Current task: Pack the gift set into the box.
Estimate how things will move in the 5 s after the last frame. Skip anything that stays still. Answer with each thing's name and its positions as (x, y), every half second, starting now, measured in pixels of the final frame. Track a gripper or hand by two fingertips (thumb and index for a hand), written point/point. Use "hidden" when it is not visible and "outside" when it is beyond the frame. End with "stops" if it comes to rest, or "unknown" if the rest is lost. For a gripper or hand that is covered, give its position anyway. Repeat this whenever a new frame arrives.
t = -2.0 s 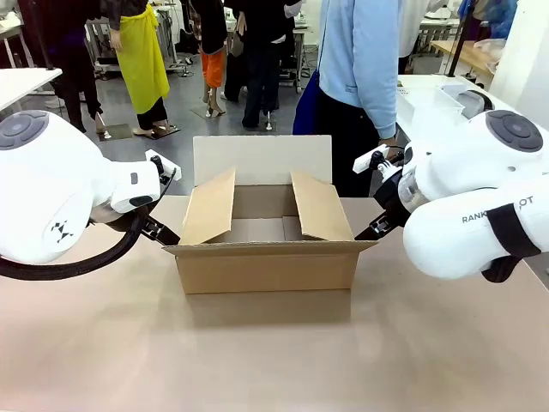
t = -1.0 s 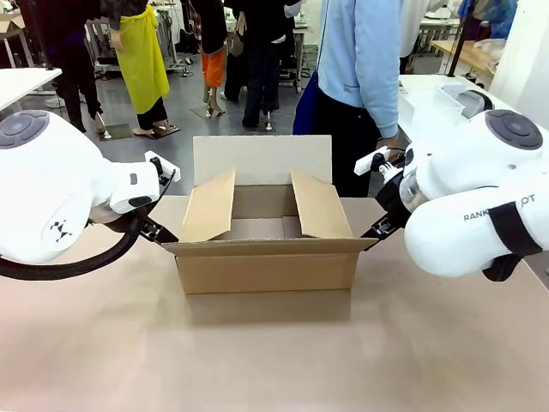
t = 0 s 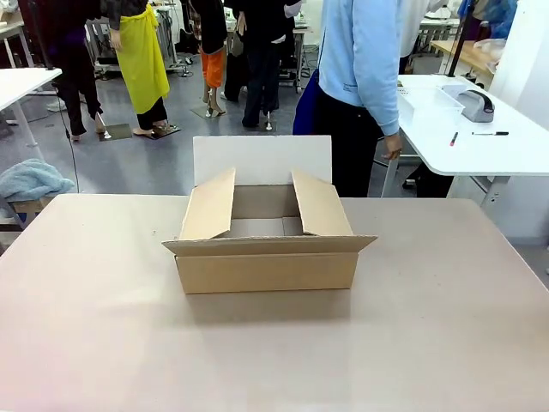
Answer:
hand on the left: (383, 156)/(390, 160) (423, 114)/(424, 127) (453, 129)/(459, 135) (451, 124)/(459, 130) outside (433, 105)/(441, 110) outside outside outside outside outside
robot's left gripper: outside outside outside (187, 172)/(156, 186) (199, 186)/(166, 197) (224, 191)/(183, 196) (243, 190)/(200, 194) (240, 192)/(196, 194) (243, 191)/(200, 193) (243, 196)/(200, 195) (240, 204)/(199, 197)
robot's right gripper: outside outside outside (369, 194)/(334, 189) (346, 188)/(317, 196) (355, 164)/(356, 179) (347, 166)/(338, 171) (349, 165)/(343, 173) (338, 165)/(337, 186) stops

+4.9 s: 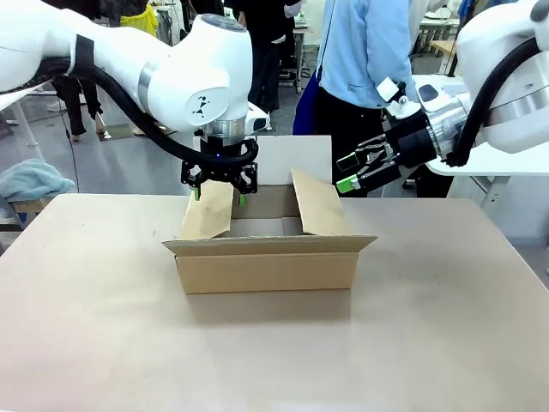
hand on the left: outside (454, 94)/(463, 96) outside outside (468, 76)/(476, 81) outside outside outside outside outside outside
robot's left gripper: (243, 205)/(203, 199) (225, 191)/(183, 182) (183, 171)/(137, 166) (150, 199)/(108, 210) (151, 208)/(112, 222) stops
robot's right gripper: (339, 168)/(338, 187) (339, 168)/(338, 187) (339, 168)/(338, 187) (339, 168)/(338, 187) (338, 169)/(335, 185) (294, 174)/(268, 184) (304, 192)/(275, 204) (319, 187)/(279, 201) (306, 197)/(265, 212) (315, 197)/(277, 213) (328, 187)/(291, 203)

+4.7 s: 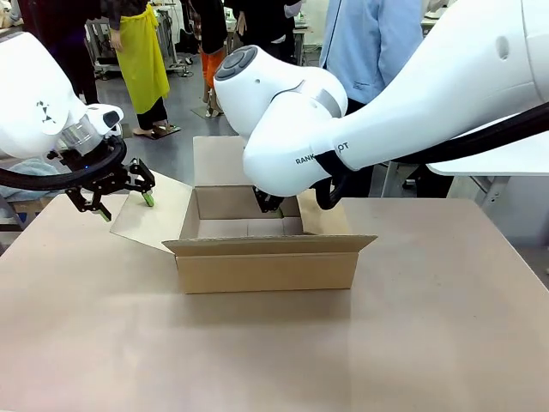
white plastic basket: hidden hidden hidden hidden (413, 98) (396, 116) (384, 127) (375, 128) (350, 107) (299, 119) (268, 217)
grey CAMPUS pencil pouch: hidden hidden hidden hidden (413, 89) (392, 107) (381, 119) (373, 120) (348, 97) (299, 108) (270, 211)
hand on the left: outside outside (423, 84)/(428, 93) outside (411, 96)/(412, 106) (374, 110)/(377, 120) (355, 121)/(358, 132) (339, 116)/(342, 128) (305, 87)/(300, 102) (242, 93)/(229, 108) (213, 192)/(197, 211)
hand on the right: outside outside outside outside (407, 76)/(417, 79) (407, 90)/(418, 95) (404, 103)/(414, 111) (404, 104)/(413, 115) (394, 83)/(401, 97) (362, 91)/(371, 111) (331, 189)/(340, 211)
robot's right gripper: (320, 198)/(283, 213) (338, 176)/(300, 192) (372, 166)/(330, 180) (401, 173)/(357, 180) (428, 210)/(386, 206) (427, 198)/(383, 196) stops

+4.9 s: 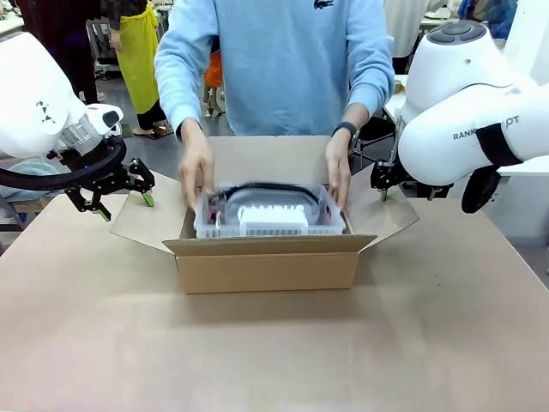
white plastic basket: (269, 215) (264, 226) stops
grey CAMPUS pencil pouch: (270, 209) (267, 223) stops
red pen: (212, 219) (213, 233) (213, 233) (213, 233) (213, 233) (213, 233) (213, 233) hidden hidden hidden hidden
black-capped pen: (219, 221) (220, 233) (220, 233) (220, 233) (220, 233) (220, 233) (220, 233) hidden hidden hidden hidden
hand on the left: (210, 192)/(196, 210) (222, 189)/(203, 215) outside outside outside outside outside outside (190, 196)/(214, 206) (164, 203)/(179, 235) (161, 213)/(165, 262)
hand on the right: (332, 191)/(341, 209) (329, 180)/(336, 217) (348, 172)/(353, 190) (355, 180)/(358, 187) (358, 188)/(359, 194) (359, 191)/(360, 198) (349, 193)/(350, 201) (331, 191)/(326, 203) (318, 191)/(315, 203) (320, 192)/(335, 205) (318, 194)/(344, 204)
robot's left gripper: (150, 205)/(110, 218) (150, 205)/(110, 218) (150, 205)/(110, 218) (131, 151)/(103, 188) (28, 99)/(40, 157) stops
robot's right gripper: (428, 198)/(385, 196) (428, 198)/(385, 196) (428, 198)/(385, 196) (387, 176)/(350, 164) (455, 152)/(455, 108) (449, 150)/(447, 106) (454, 149)/(453, 105) stops

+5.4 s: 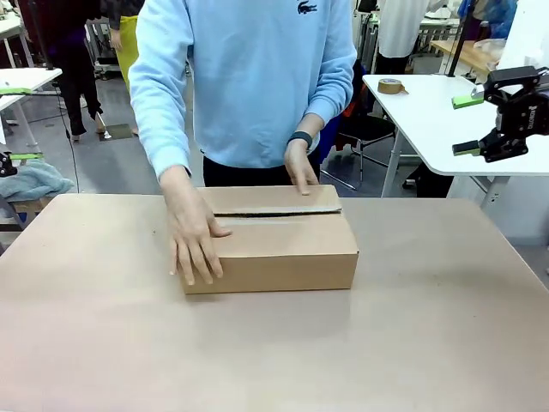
brown cardboard box: (267, 233) (278, 251) (271, 254) stops
hand on the left: (231, 232)/(220, 276) (225, 214)/(204, 250) (241, 200)/(209, 220) (245, 198)/(210, 215) stops
hand on the right: (305, 193)/(318, 191) (318, 216)/(336, 214) (313, 242)/(338, 258) (306, 217)/(331, 236) (303, 200)/(327, 217) stops
robot's left gripper: (29, 96)/(41, 154) (29, 96)/(41, 154) (29, 96)/(41, 154) (31, 96)/(42, 155) (180, 161)/(180, 207) (191, 167)/(195, 205) (199, 153)/(210, 173) (220, 206)/(230, 184) (215, 236)/(226, 201) (221, 236)/(232, 203) (232, 236)/(234, 209)
robot's right gripper: (453, 150)/(452, 105) (453, 150)/(452, 105) (453, 150)/(452, 105) (452, 150)/(451, 106) (337, 191)/(340, 174) (335, 194)/(343, 188) (319, 186)/(332, 202) (322, 179)/(335, 205) (321, 183)/(336, 206) (318, 188)/(332, 215) (307, 223)/(317, 255)

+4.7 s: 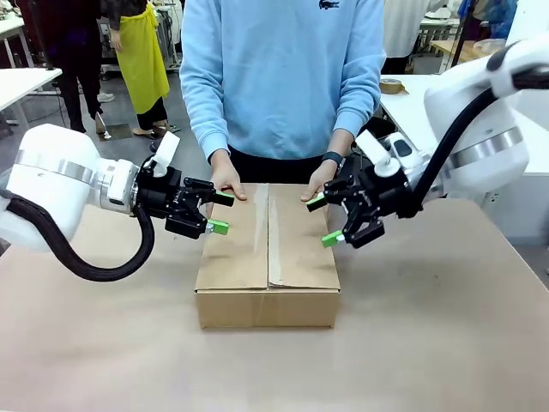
brown tape roll: (390, 86) (390, 86) (390, 86) (390, 86) (390, 86) (390, 86) (394, 82) (399, 77) (373, 85) (325, 101) (277, 118)
hand on the left: (245, 198)/(209, 215) (245, 198)/(209, 214) (245, 199)/(209, 214) (244, 197)/(209, 213) outside outside outside (377, 130)/(371, 136) (350, 120)/(345, 127) (307, 105)/(302, 111) (263, 89)/(259, 94)
hand on the right: (304, 198)/(327, 215) (304, 198)/(327, 215) (304, 199)/(327, 214) (308, 195)/(329, 209) (327, 177)/(342, 187) (346, 158)/(354, 164) (368, 123)/(377, 125) (391, 84)/(402, 81) (373, 74)/(383, 75) (327, 83)/(334, 94) (281, 93)/(286, 112)
robot's left gripper: (228, 231)/(235, 203) (237, 247)/(240, 218) (241, 258)/(249, 229) stops
robot's right gripper: (309, 207)/(323, 239) (305, 223)/(312, 253) (303, 221)/(305, 250) stops

